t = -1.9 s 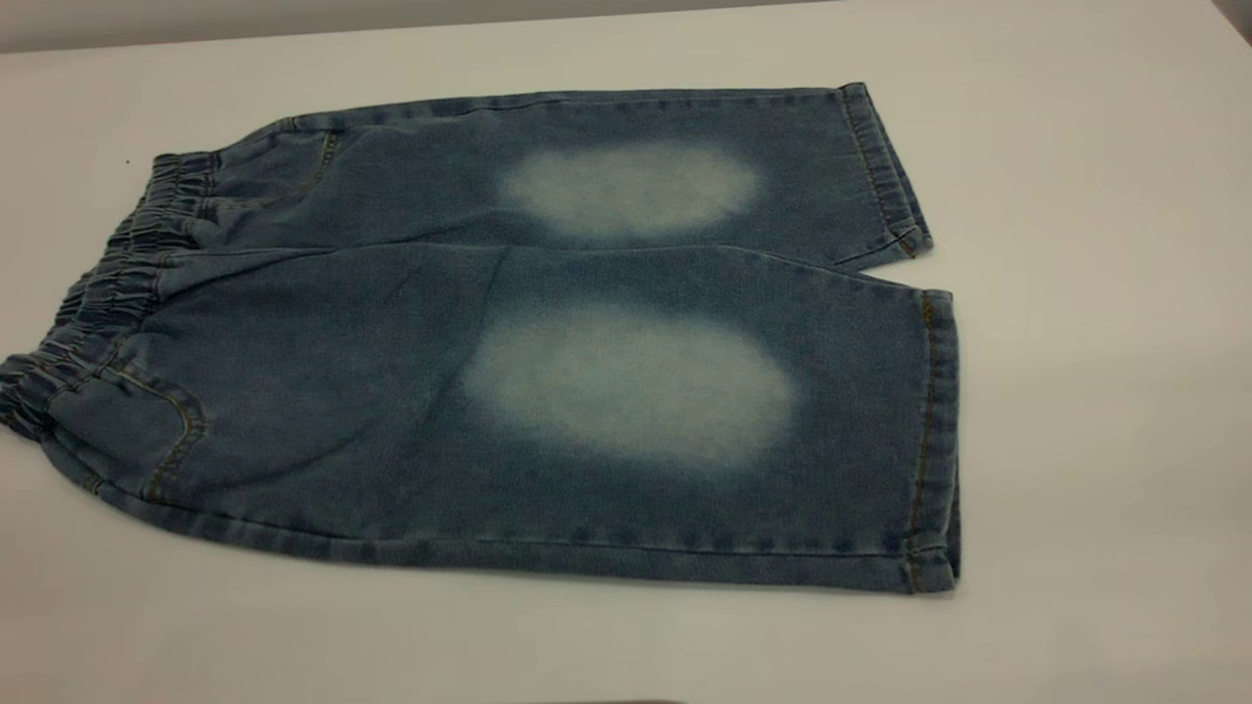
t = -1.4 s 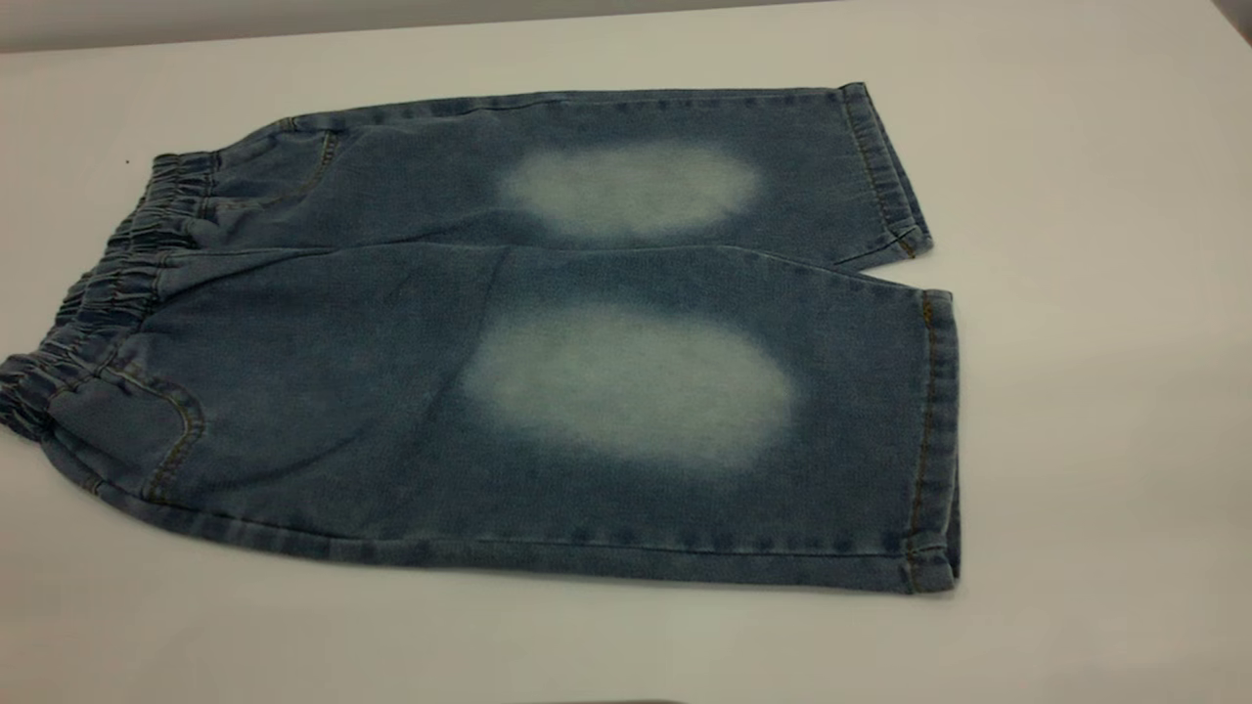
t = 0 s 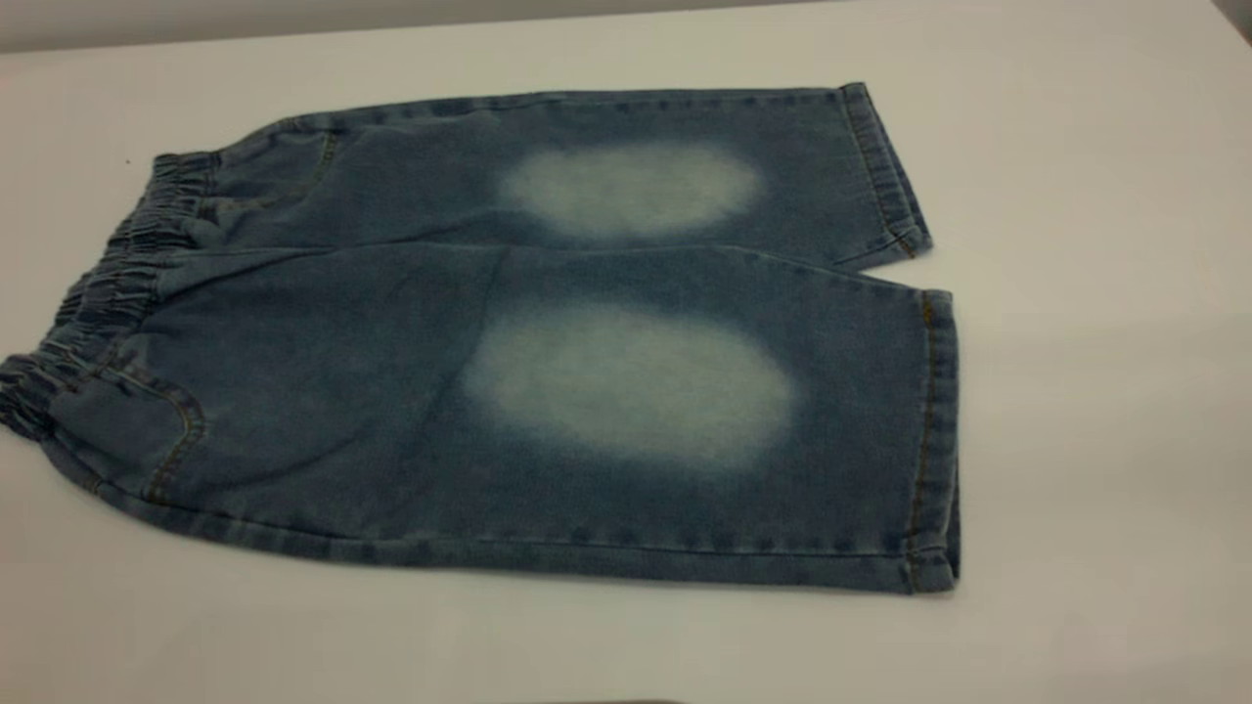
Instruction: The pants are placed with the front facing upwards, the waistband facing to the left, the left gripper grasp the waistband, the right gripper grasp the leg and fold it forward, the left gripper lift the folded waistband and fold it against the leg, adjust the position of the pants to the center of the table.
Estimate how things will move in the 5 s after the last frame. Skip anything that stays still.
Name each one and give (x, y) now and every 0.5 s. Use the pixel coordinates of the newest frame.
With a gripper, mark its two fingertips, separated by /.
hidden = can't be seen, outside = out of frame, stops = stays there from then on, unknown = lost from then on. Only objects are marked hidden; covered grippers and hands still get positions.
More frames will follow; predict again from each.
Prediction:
left gripper: outside outside outside (45, 403)/(0, 438) (61, 407)/(9, 438) (87, 414)/(24, 437) (68, 393)/(47, 407) (130, 245)/(107, 258) (157, 248)/(132, 262) (175, 251)/(150, 264) (172, 251)/(147, 264)
right gripper: outside outside (1135, 153)/(1250, 199) (1134, 145)/(1250, 191) (1133, 139)/(1250, 184) (1132, 147)/(1250, 193) (1125, 358)/(1244, 424) (984, 460)/(1081, 555) (926, 507)/(1018, 598) (880, 531)/(962, 613) (866, 495)/(925, 553)

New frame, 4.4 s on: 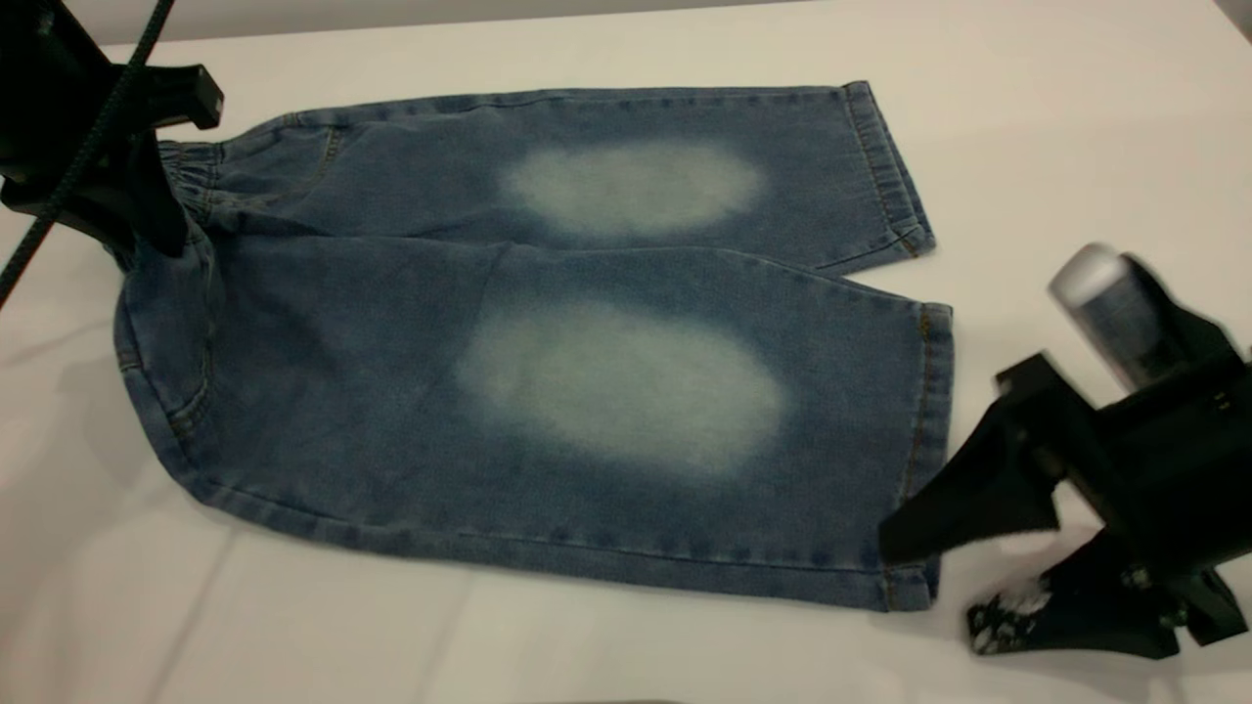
blue denim pants: (536, 338) (532, 337) (528, 336) (524, 334) (503, 264) (492, 200) (483, 179) (485, 173) stops
left gripper: (176, 250)/(151, 264) (173, 251)/(147, 264) (170, 252)/(144, 264) (166, 252)/(141, 264) (152, 129)/(132, 141) (143, 79)/(127, 93) (156, 106)/(141, 121) (191, 117)/(170, 140) (198, 83)/(164, 127) (206, 49)/(158, 114) (211, 25)/(154, 106)
right gripper: (884, 542)/(972, 630) (870, 505)/(936, 570) (856, 468)/(899, 510) (842, 432)/(862, 450) (816, 236)/(830, 256) (822, 94)/(835, 113) (811, 66)/(825, 84) (809, 66)/(823, 82) (806, 60)/(820, 72) (804, 53)/(818, 62) (798, 34)/(809, 40)

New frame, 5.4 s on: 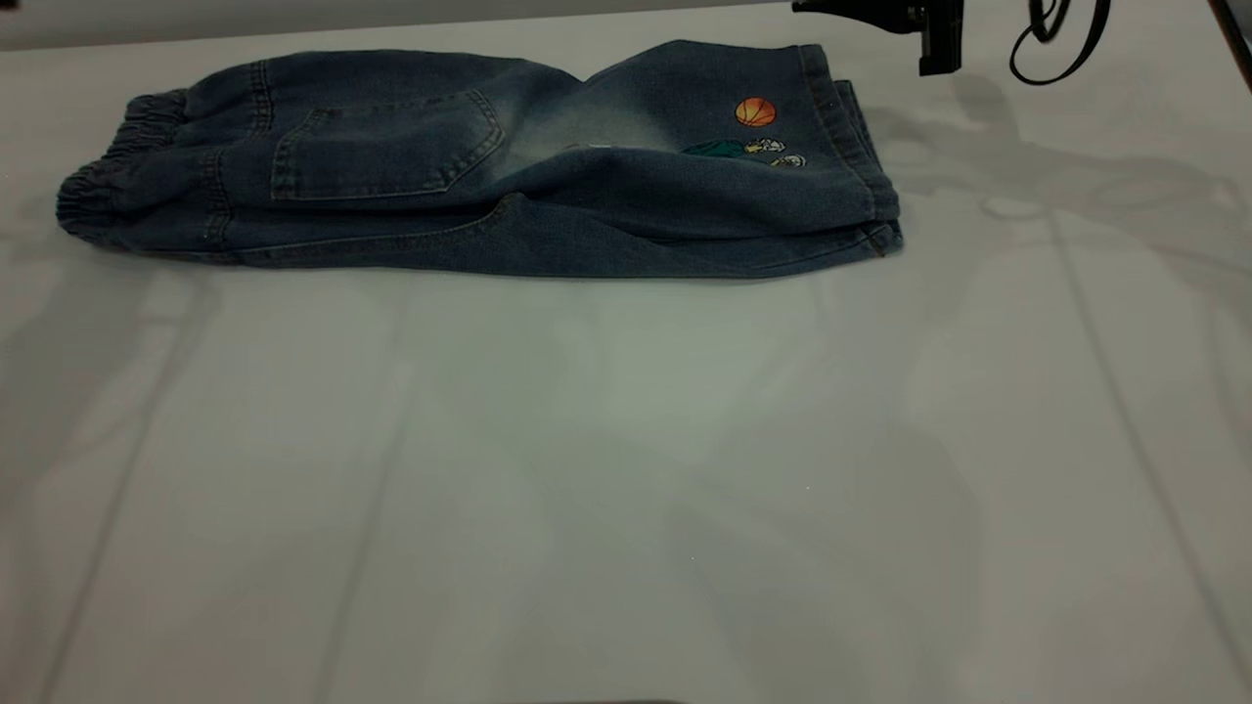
right gripper: (790, 0)/(794, 6) (768, 0)/(785, 17) (831, 61)/(892, 94) (833, 19)/(895, 59) (822, 7)/(880, 53) (811, 4)/(866, 55) (786, 14)/(844, 67) stops

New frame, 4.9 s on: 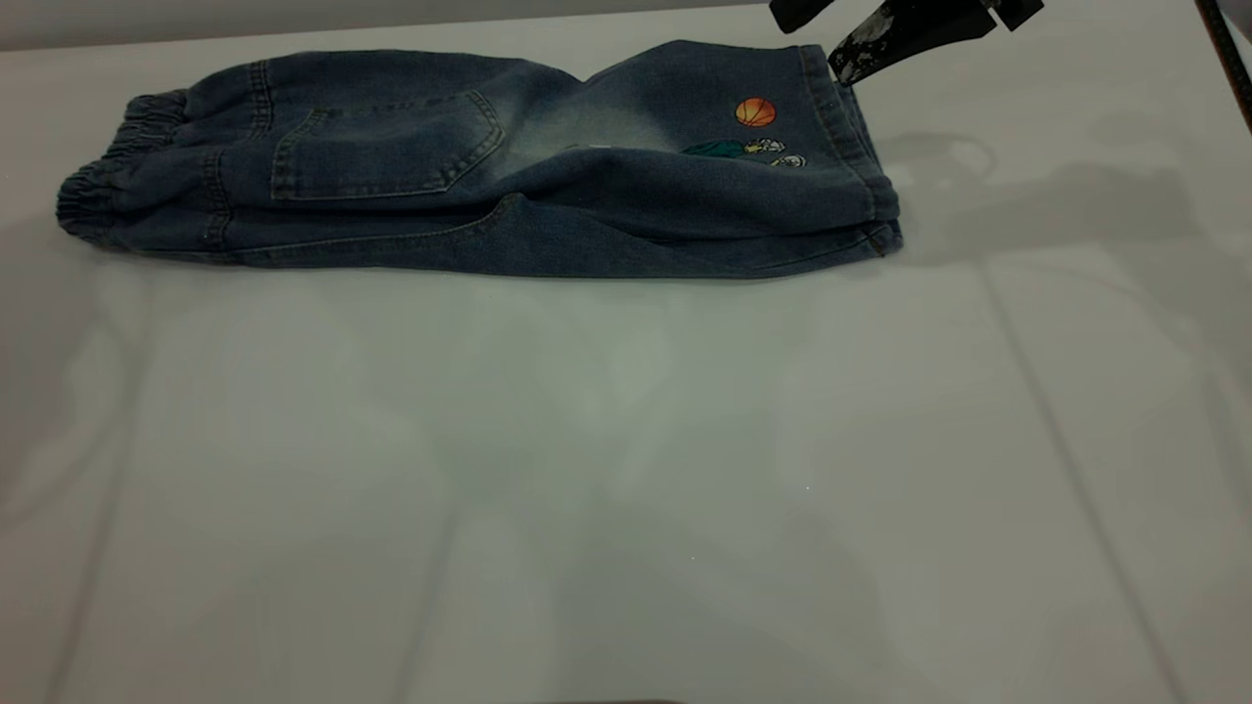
blue denim pants: (485, 164) (485, 164) (485, 164) (485, 164) (486, 164) (486, 164) (484, 161) (508, 143) (575, 144) (600, 151) (626, 158)
left gripper: outside outside outside (72, 188)/(12, 272) (132, 183)/(73, 258) (157, 188)/(113, 245) (142, 180)/(123, 199) (125, 20)/(110, 37) outside outside outside
right gripper: (779, 20)/(837, 72) (780, 21)/(839, 74) (780, 36)/(839, 89) (780, 37)/(839, 90) (780, 37)/(839, 90) (780, 37)/(839, 90) (756, 33)/(816, 83) (610, 22)/(677, 58) (524, 118)/(594, 141) (619, 74)/(687, 95) (715, 29)/(780, 50)

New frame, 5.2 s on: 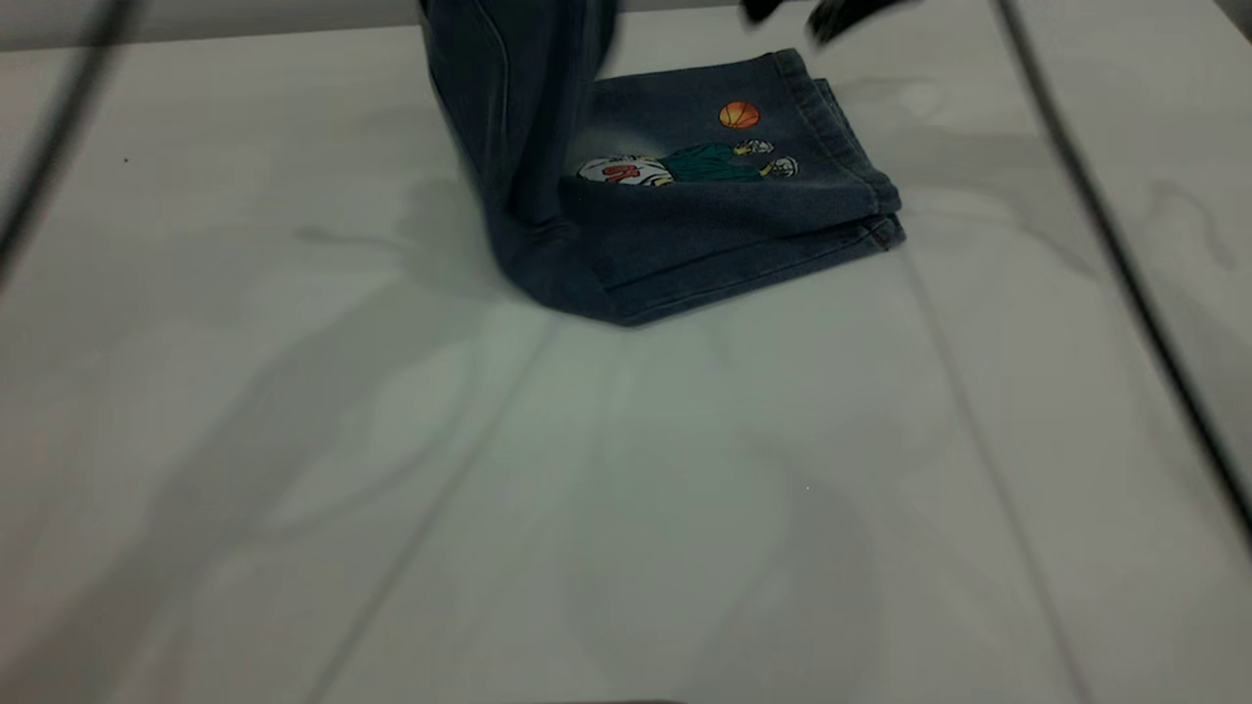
blue denim pants: (636, 160) (662, 164) (688, 168) (692, 172) (692, 172) (682, 184) (663, 206) (644, 229) (634, 241) stops

